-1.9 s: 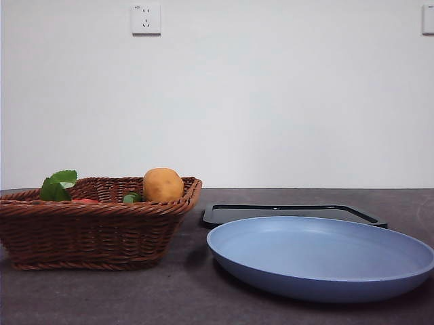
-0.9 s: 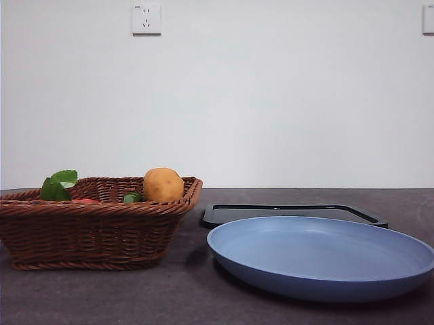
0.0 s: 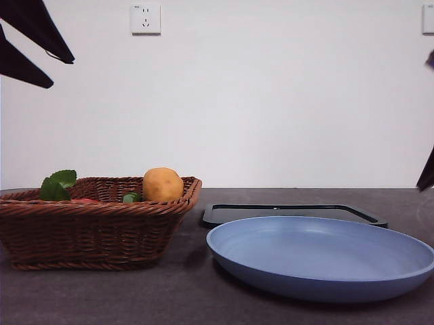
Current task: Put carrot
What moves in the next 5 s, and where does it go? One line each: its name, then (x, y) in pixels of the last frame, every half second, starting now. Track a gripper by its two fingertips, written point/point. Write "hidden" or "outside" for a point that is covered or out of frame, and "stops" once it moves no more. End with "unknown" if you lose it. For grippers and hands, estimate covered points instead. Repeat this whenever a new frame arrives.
carrot with green leaves: (76, 202) (76, 202) (76, 202) (76, 202) (75, 205) (150, 77) (236, 109) (269, 155) (274, 144) (266, 183) (264, 198)
blue plate: (321, 258) (321, 257) (324, 201) (324, 157) (324, 142) (313, 166) (301, 173) (306, 189) (291, 161) (279, 194) (277, 208)
left gripper: (52, 85)/(73, 62) (49, 89)/(75, 63) (54, 94)/(84, 75) (58, 169)/(93, 169) (67, 214)/(101, 220) (141, 81)/(181, 79) (234, 109)/(274, 114) (250, 138)/(295, 141) outside outside outside
right gripper: (419, 189)/(433, 203) (394, 252)/(417, 265) (410, 208)/(424, 222) (408, 166)/(423, 180) (408, 151)/(422, 165) (396, 174)/(411, 186) (386, 182)/(401, 191) (399, 190)/(414, 201) (359, 155)/(370, 163) (333, 188)/(341, 194) (329, 199)/(357, 210)

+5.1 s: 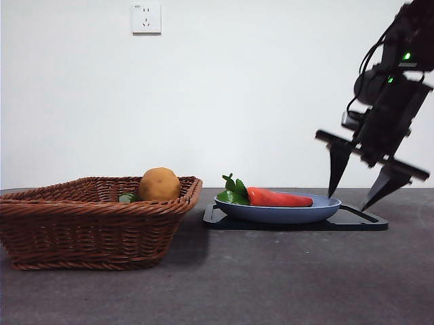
right gripper: (330, 198)/(362, 211) (366, 131)/(370, 133) outside (430, 32)/(433, 41) (430, 32)/(433, 40) (429, 31)/(433, 39) (429, 31)/(433, 39) (429, 30)/(433, 39) (429, 30)/(433, 39) outside outside

